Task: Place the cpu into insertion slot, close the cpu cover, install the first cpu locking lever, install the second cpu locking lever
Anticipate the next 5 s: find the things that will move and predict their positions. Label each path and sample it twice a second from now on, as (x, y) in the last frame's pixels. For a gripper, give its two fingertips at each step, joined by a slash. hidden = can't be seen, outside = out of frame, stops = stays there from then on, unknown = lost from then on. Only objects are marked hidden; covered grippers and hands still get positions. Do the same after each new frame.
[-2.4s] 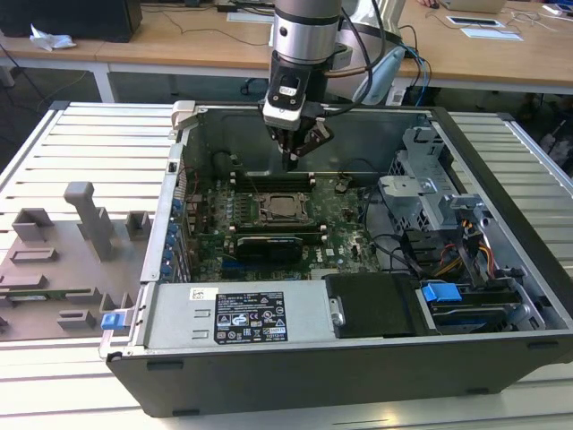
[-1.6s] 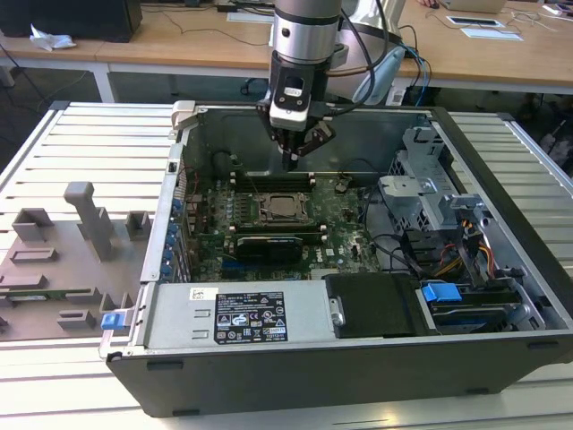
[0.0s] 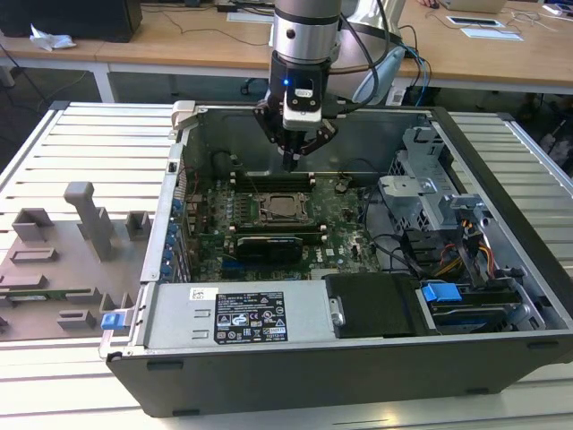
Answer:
gripper: (289, 170)/(289, 170) (290, 170)/(289, 170) (290, 170)/(290, 170) (290, 170)/(290, 170) (286, 170)/(286, 170) (281, 170)/(281, 170) (275, 170)/(275, 170) (272, 171)/(271, 171) (271, 172)/(271, 172) (269, 173)/(269, 172) (264, 173)/(264, 173)

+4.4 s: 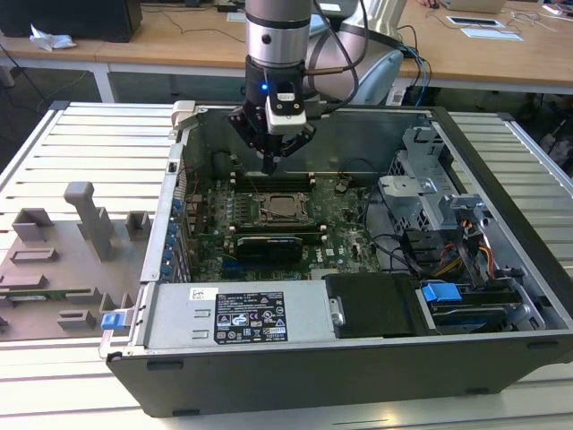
gripper: (270, 173)/(270, 172) (264, 173)/(264, 173) (257, 174)/(257, 174) (245, 176)/(245, 176) (245, 177)/(245, 177) (246, 178)/(246, 178) (246, 177)/(246, 177) (241, 176)/(241, 176) (235, 174)/(235, 174) (236, 171)/(236, 171) (243, 170)/(243, 170)

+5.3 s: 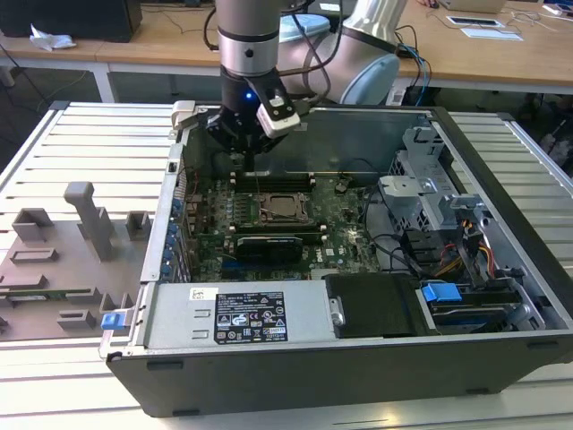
first metal CPU locking lever: (258, 182) (273, 184) (278, 185) (278, 185) (278, 185) (278, 185) (278, 185) (278, 185) (279, 188) (280, 190) (280, 193)
gripper: (249, 170)/(249, 170) (259, 170)/(259, 170) (266, 171)/(266, 171) (266, 174)/(266, 174) (265, 178)/(265, 178) (265, 181)/(265, 181) (265, 184)/(265, 184) (268, 184)/(268, 184) (275, 185)/(275, 185) (283, 187)/(283, 187) (288, 189)/(287, 189)

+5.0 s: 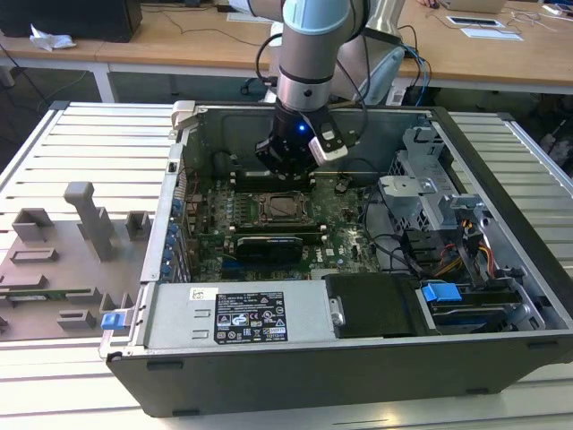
gripper: (288, 189)/(287, 189) (289, 190)/(288, 190) (289, 190)/(289, 190) (289, 190)/(289, 190) (289, 190)/(289, 190) (289, 186)/(289, 186) (289, 195)/(289, 195) (290, 203)/(290, 203) (291, 196)/(291, 196) (292, 187)/(292, 187) (292, 185)/(292, 185)

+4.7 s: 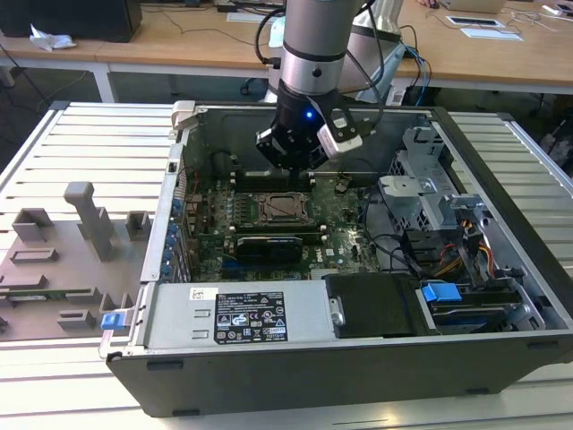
gripper: (292, 185)/(292, 185) (292, 185)/(292, 185) (292, 185)/(292, 185) (293, 192)/(293, 192) (294, 205)/(294, 205) (288, 208)/(288, 208) (277, 213)/(277, 213) (270, 220)/(269, 220) (267, 224)/(267, 224) (261, 223)/(261, 223) (255, 221)/(255, 221)

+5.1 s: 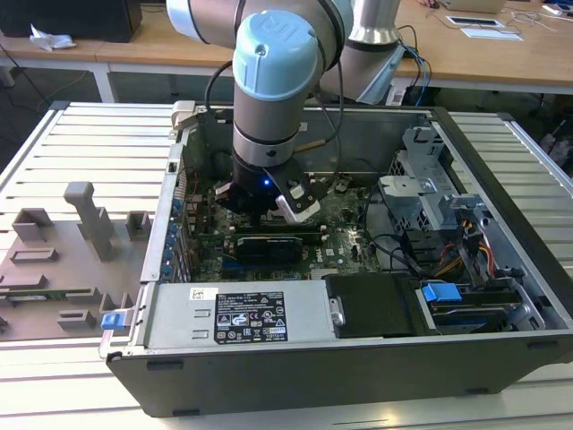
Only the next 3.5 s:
gripper: (255, 221)/(255, 221) (255, 221)/(255, 221) (255, 218)/(255, 218) (269, 213)/(269, 213) (281, 210)/(280, 210) (283, 212)/(283, 212) (284, 202)/(284, 202) (285, 194)/(285, 194)

